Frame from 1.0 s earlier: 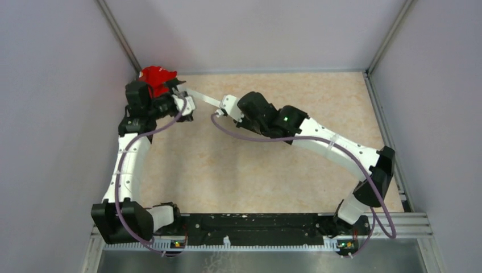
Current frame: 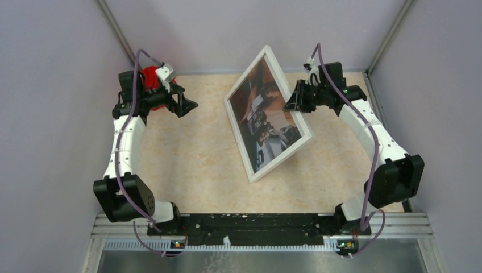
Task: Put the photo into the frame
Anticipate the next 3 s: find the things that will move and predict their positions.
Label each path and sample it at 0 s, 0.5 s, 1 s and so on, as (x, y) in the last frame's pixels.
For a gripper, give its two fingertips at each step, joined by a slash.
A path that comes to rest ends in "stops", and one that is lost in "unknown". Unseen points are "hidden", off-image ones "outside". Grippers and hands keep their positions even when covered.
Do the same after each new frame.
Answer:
white picture frame with photo: (268, 114) (266, 131) (263, 149) stops
robot's left gripper: (185, 90)/(197, 103) (188, 108)/(200, 119) (195, 134)/(206, 141) (195, 132)/(207, 138) (189, 132)/(204, 138) (187, 134)/(204, 140) (185, 131)/(202, 136)
robot's right gripper: (284, 109)/(287, 109) (287, 138)/(289, 139) (289, 149)/(306, 154) (323, 132)/(345, 140) (344, 137)/(364, 149) (328, 136)/(351, 141) (331, 126)/(352, 132)

